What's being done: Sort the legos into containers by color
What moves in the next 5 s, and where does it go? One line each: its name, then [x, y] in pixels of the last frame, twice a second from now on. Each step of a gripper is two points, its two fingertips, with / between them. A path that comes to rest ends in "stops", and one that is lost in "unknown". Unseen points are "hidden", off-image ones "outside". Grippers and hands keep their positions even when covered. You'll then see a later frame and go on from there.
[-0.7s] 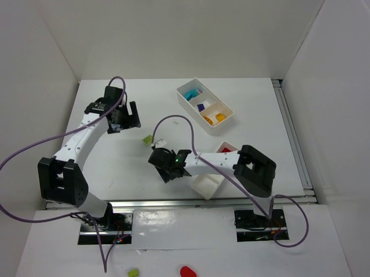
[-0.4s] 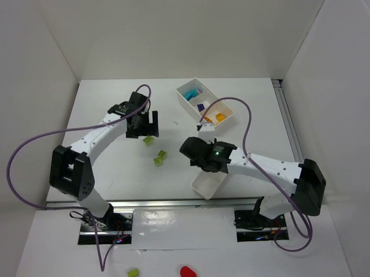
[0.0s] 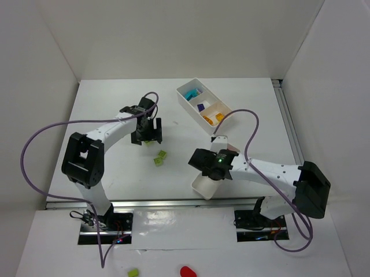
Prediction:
lime green lego brick: [158, 162] [158, 162] [158, 162] [157, 162] [160, 159] hidden [217, 178] stops
lime green lego brick: [162, 155] hidden hidden hidden hidden [162, 155] [162, 155] [162, 155] [163, 155] [168, 156] [196, 155]
robot's left gripper: [142, 144]/[159, 142] [146, 155]/[164, 155] [150, 164]/[164, 164] [151, 162]/[163, 162] [155, 159]/[163, 160] [202, 164]/[209, 168] [211, 161]/[224, 169] [154, 144]/[172, 145] [153, 151]/[168, 152] [165, 155]/[168, 156] [193, 150]/[198, 152]
robot's right gripper: [210, 169]/[221, 170] [211, 163]/[230, 166] [208, 158]/[227, 160] [208, 158]/[228, 160] [213, 153]/[233, 156] [241, 131]/[257, 143] [250, 130]/[266, 143] [248, 132]/[264, 145] stops

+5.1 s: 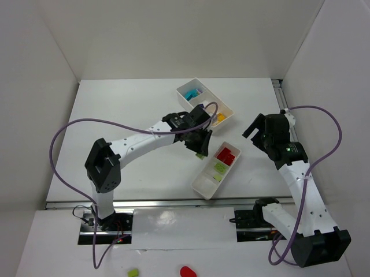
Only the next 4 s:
lime green lego brick: [200, 155] [208, 167] [210, 171] stops
lime green lego brick: hidden [149, 140] [149, 140] [149, 140] [149, 140] [157, 141] [181, 148] [213, 163] [212, 166]
robot's left gripper: [200, 152]/[204, 154] [208, 164]/[215, 168] [202, 157]/[216, 165] [137, 138]/[155, 136] [141, 138]/[158, 139] [151, 142]/[158, 142] [187, 145]/[192, 147] [214, 161]/[218, 164] [211, 159]/[223, 167]

